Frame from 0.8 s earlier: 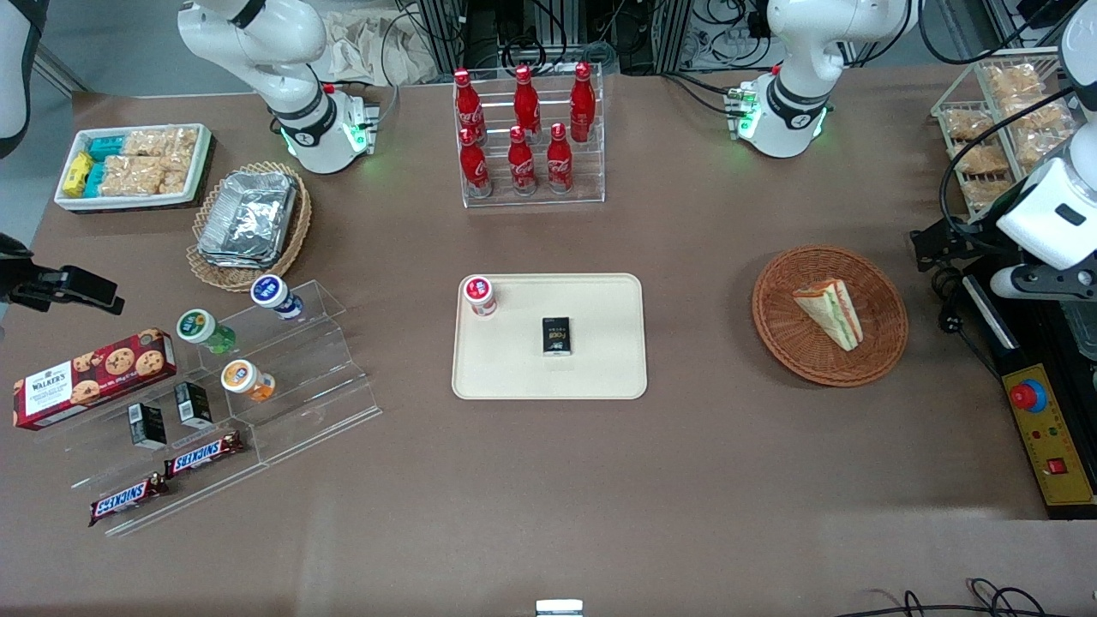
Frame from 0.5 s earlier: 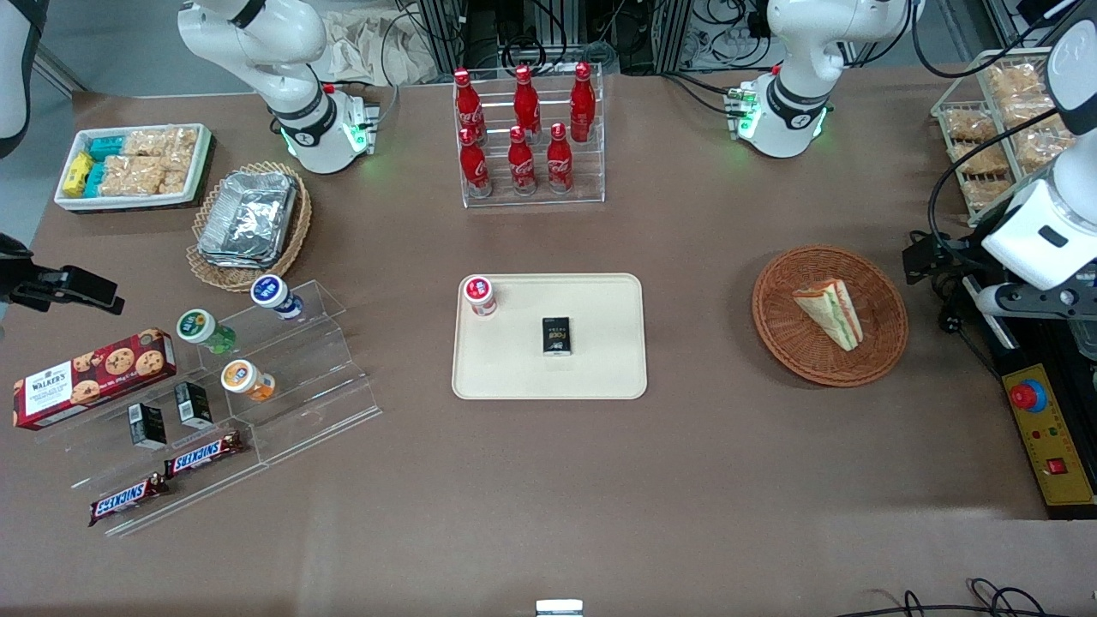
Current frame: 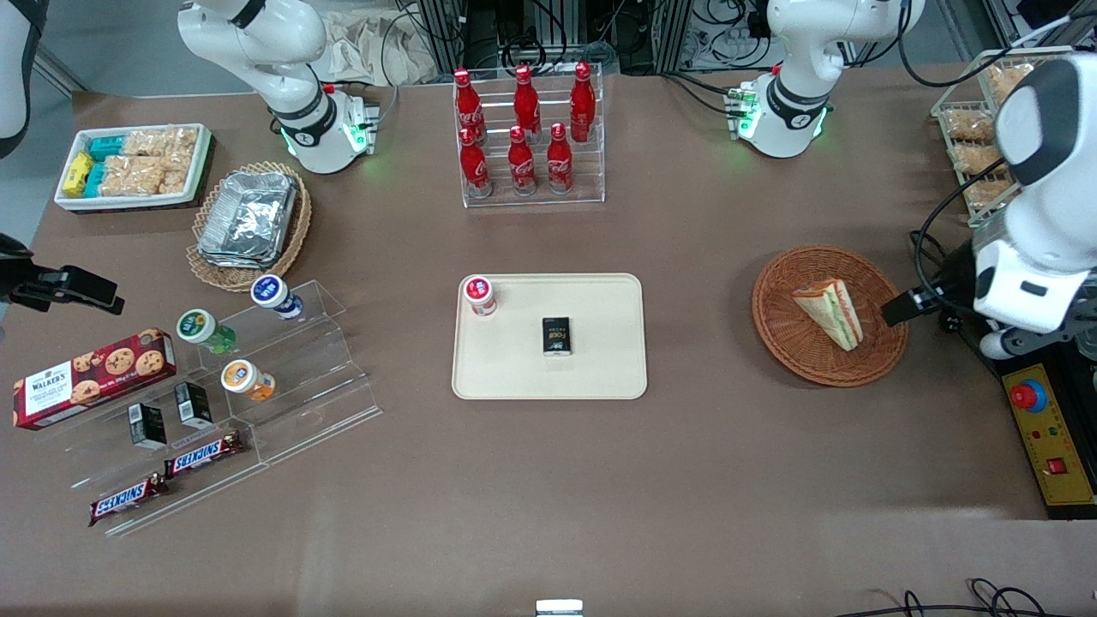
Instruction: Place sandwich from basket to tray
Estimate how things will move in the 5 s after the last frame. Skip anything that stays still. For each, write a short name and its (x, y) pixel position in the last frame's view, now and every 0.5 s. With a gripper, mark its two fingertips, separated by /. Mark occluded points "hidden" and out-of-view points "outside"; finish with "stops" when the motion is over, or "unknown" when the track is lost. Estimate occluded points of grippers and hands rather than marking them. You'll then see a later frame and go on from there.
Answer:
wrapped triangular sandwich: (831, 312) (831, 312) (831, 312) (831, 312) (831, 312) (862, 308) (877, 294) (793, 294) (694, 313) (641, 332) (627, 345)
gripper: (888, 321)/(944, 299) (841, 318)/(875, 285) (832, 317)/(862, 286) (822, 322)/(849, 292) (817, 316)/(833, 299) (841, 310)/(848, 302) (887, 285)/(898, 278) (782, 270)/(795, 266) (663, 292)/(674, 291) (628, 314)/(639, 313) (617, 329)/(628, 328)

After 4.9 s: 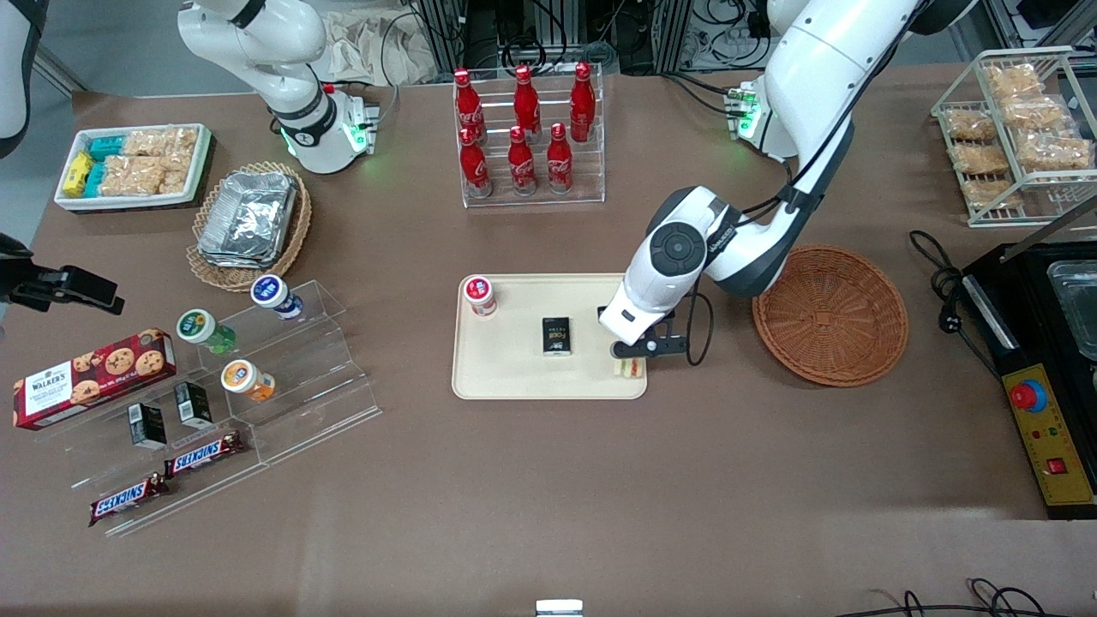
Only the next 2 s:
gripper: (620, 327)/(630, 326) (615, 339)/(626, 338) (600, 350)/(632, 345) (652, 349)/(702, 328) (794, 313)/(852, 289)

